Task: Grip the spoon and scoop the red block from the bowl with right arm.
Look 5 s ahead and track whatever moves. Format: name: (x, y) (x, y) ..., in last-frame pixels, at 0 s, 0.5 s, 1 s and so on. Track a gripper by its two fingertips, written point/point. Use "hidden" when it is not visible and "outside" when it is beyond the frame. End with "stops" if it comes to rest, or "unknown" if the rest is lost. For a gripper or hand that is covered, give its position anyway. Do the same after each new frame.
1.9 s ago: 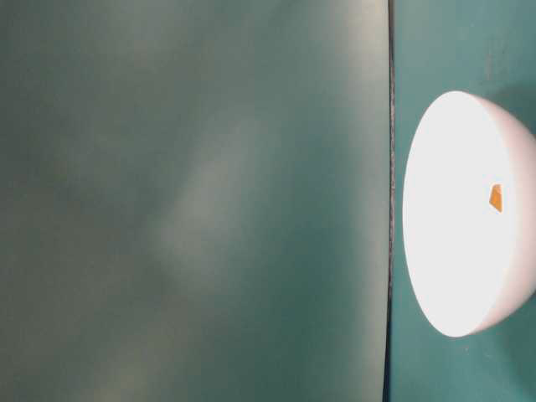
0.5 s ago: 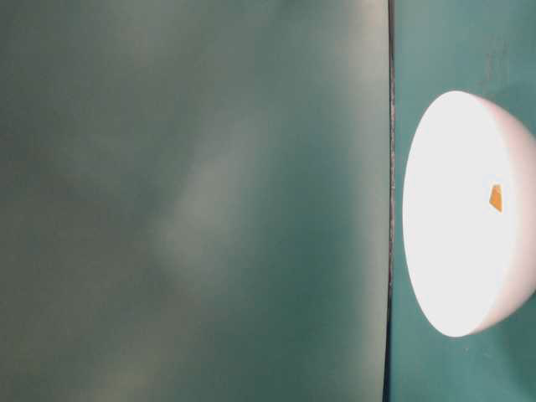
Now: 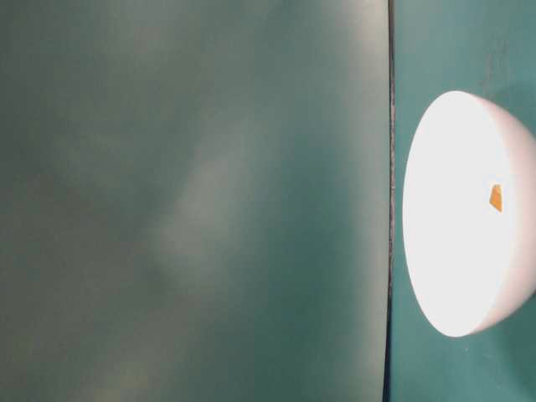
pink plastic spoon: hidden hidden hidden hidden (522, 52) (435, 89) (275, 162) (287, 203) (382, 196) (444, 142) (461, 129)
robot's right gripper: outside outside outside outside outside outside (216, 12)/(239, 36) (161, 107)/(209, 107) (270, 146)/(305, 131) (336, 100)/(344, 81) (364, 81)/(365, 64)

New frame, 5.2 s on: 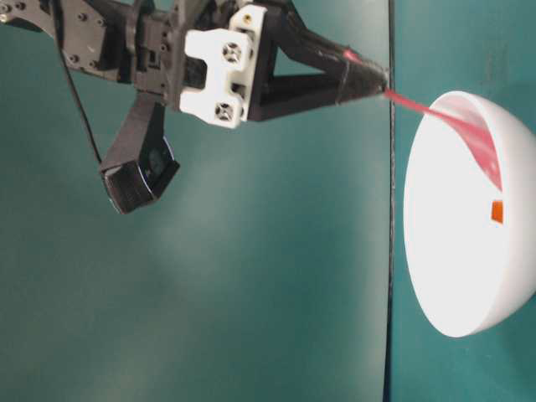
pink plastic spoon: (466, 137) (463, 167) (466, 178) (462, 214) (451, 229) (439, 238) (426, 247) (458, 167) (504, 59) hidden hidden
small red block: (502, 212) (505, 241) (503, 255) (491, 286) hidden hidden hidden hidden (499, 195) stops
robot's right gripper: (376, 98)/(374, 81) (372, 127)/(371, 108) (378, 139)/(376, 120) (376, 173)/(375, 152) (367, 193)/(369, 169) (361, 204)/(364, 180) (357, 201)/(361, 182) (298, 115)/(310, 101) outside outside outside

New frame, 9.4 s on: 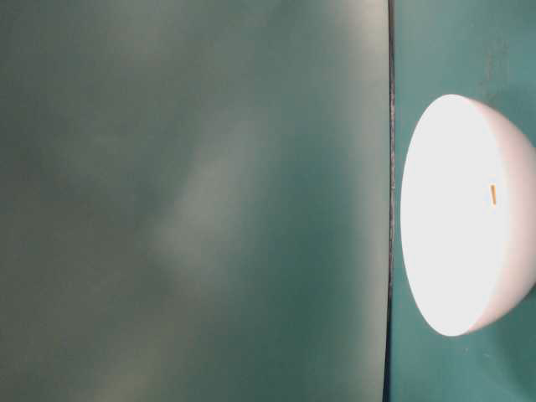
pink plastic spoon: hidden hidden hidden hidden hidden hidden (331, 161) (311, 196) (382, 153) (422, 157) (441, 190)
small red block: (499, 195) (499, 195) (499, 195) (499, 195) (499, 195) (499, 195) (499, 195) (499, 195) (499, 195) (496, 218) (491, 255)
robot's right gripper: outside outside outside outside outside outside (202, 42)/(234, 64) (235, 137)/(271, 128) (306, 118)/(316, 105) (354, 93)/(350, 87) (386, 147)/(376, 138)

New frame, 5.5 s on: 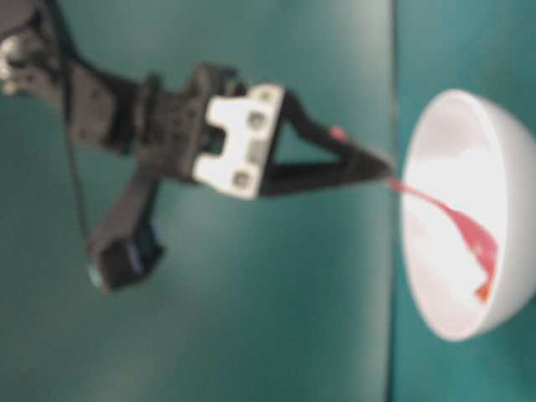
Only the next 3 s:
pink plastic spoon: (459, 223) (455, 229) (447, 229) (413, 211) (332, 213) (238, 197) (220, 194)
small red block: (487, 291) (478, 299) (462, 295) (413, 262) (327, 266) (232, 250) (214, 246)
white bowl: (471, 215) (466, 221) (464, 224) (466, 219) stops
robot's right gripper: (379, 186)/(370, 174) (390, 201)/(381, 188) (393, 171)/(383, 163) (361, 128)/(360, 123) (291, 131)/(300, 126) (168, 100)/(194, 102) (163, 99)/(189, 101)

